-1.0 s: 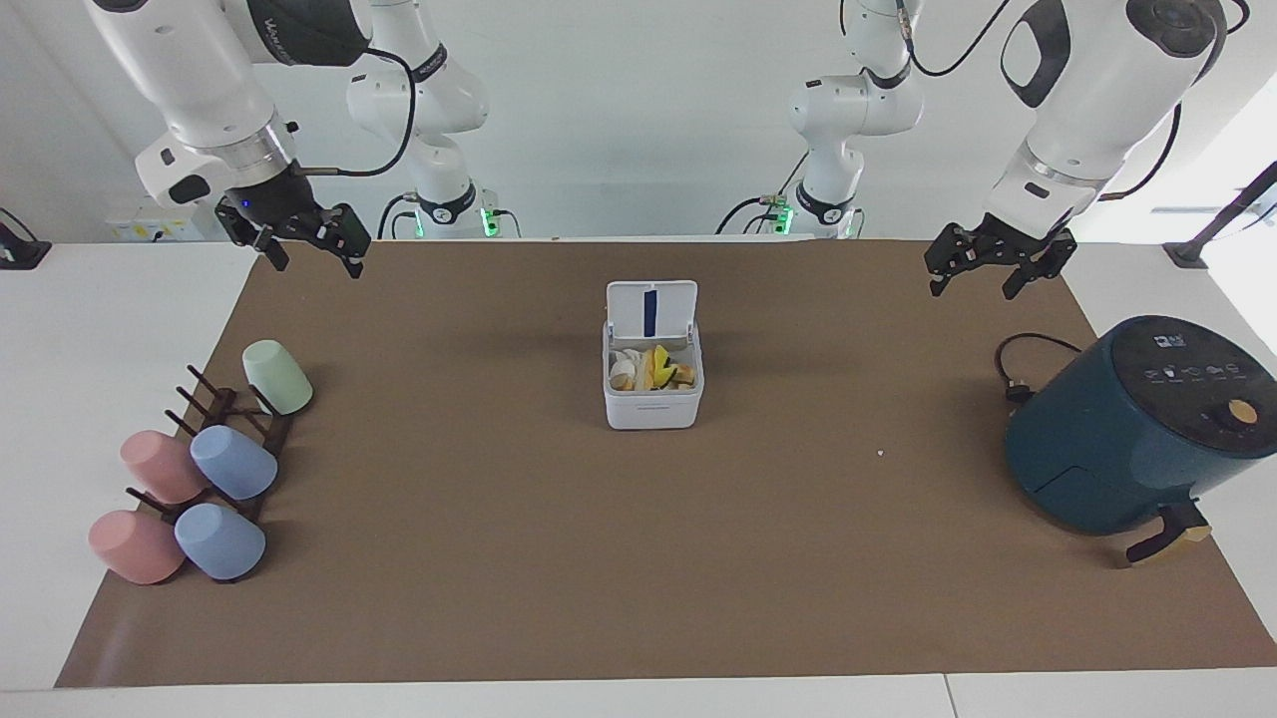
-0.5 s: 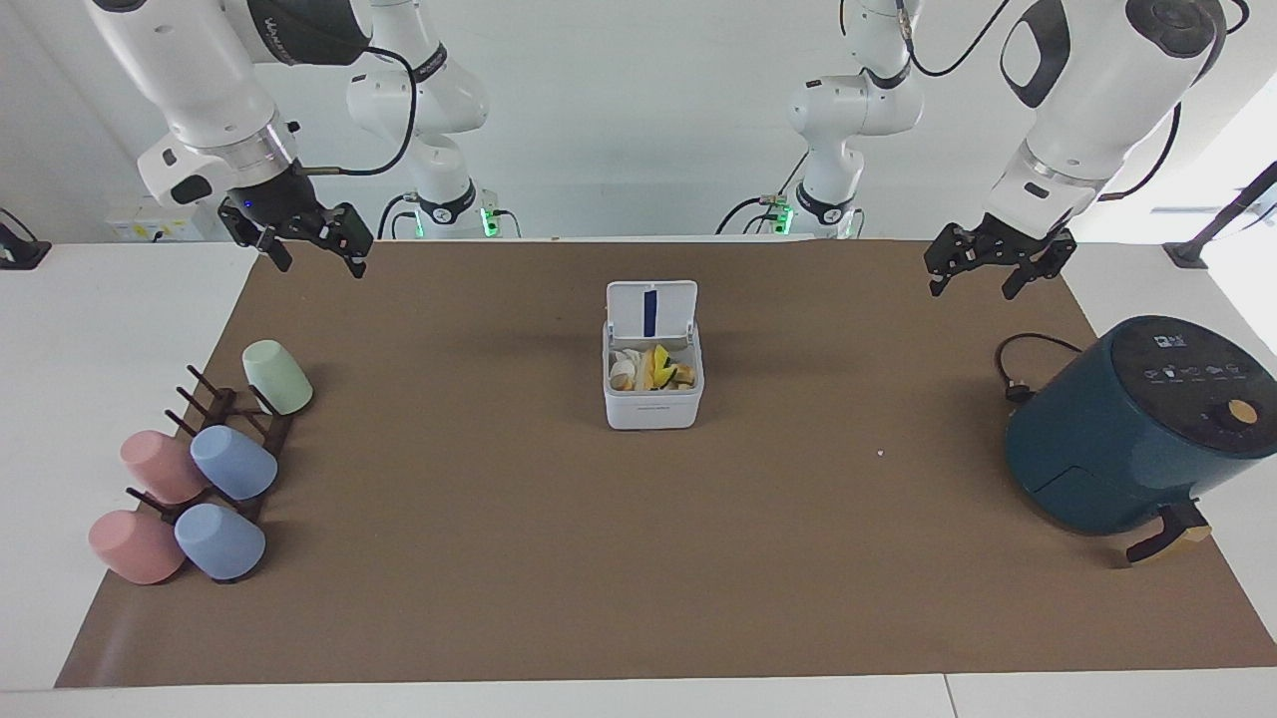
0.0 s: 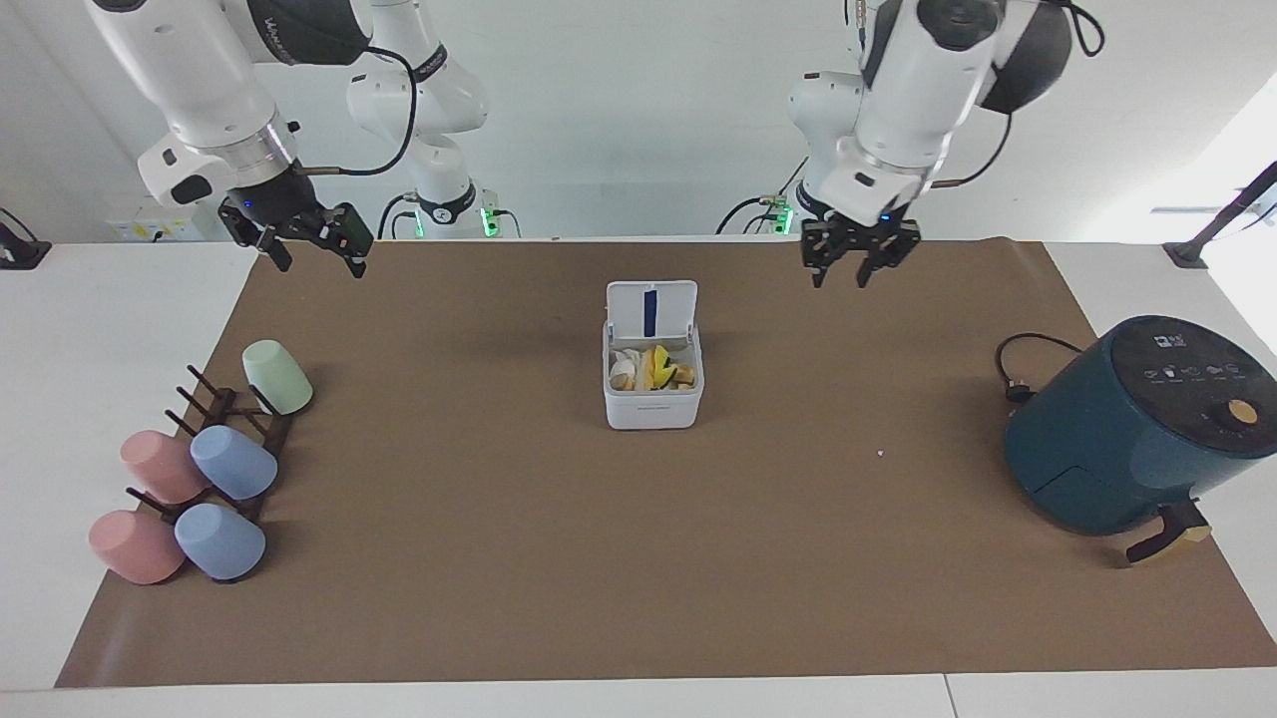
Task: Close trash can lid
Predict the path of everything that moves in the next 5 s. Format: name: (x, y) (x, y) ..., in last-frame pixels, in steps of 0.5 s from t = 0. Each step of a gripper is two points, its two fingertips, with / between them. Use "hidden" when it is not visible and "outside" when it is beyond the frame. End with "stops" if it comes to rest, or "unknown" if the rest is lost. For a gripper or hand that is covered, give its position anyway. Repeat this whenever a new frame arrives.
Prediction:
white trash can lid: (651, 309) (651, 309) (651, 314) (651, 324) (652, 344) (652, 352) stops
robot's left gripper: (820, 284)/(864, 284) (685, 261)/(686, 261) (663, 290)/(664, 290) (667, 317)/(668, 317) (671, 372)/(672, 372) (670, 387)/(670, 387) (669, 388)/(670, 388) (666, 389)/(666, 389) (657, 391)/(657, 391) (678, 381)/(685, 381) (833, 328)/(891, 329)

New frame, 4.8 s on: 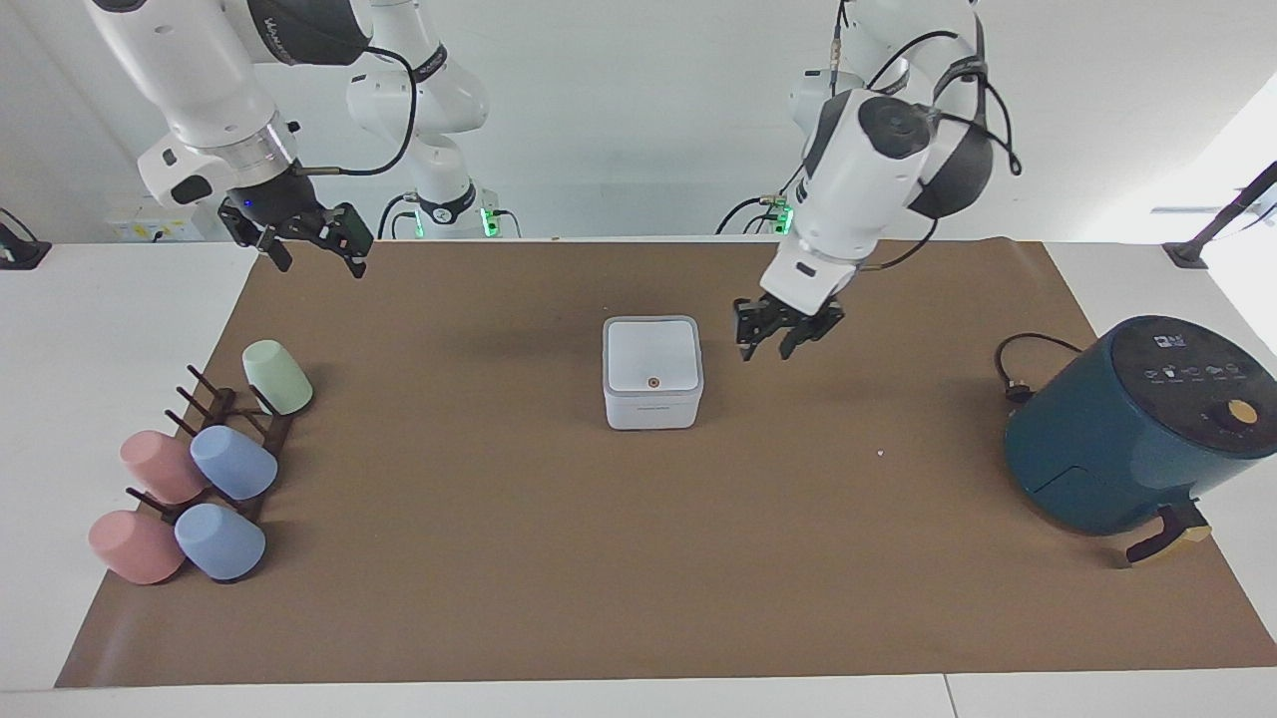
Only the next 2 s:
robot's left gripper: (751, 356)/(786, 355) (926, 303)/(990, 309) (953, 257)/(1022, 261) stops

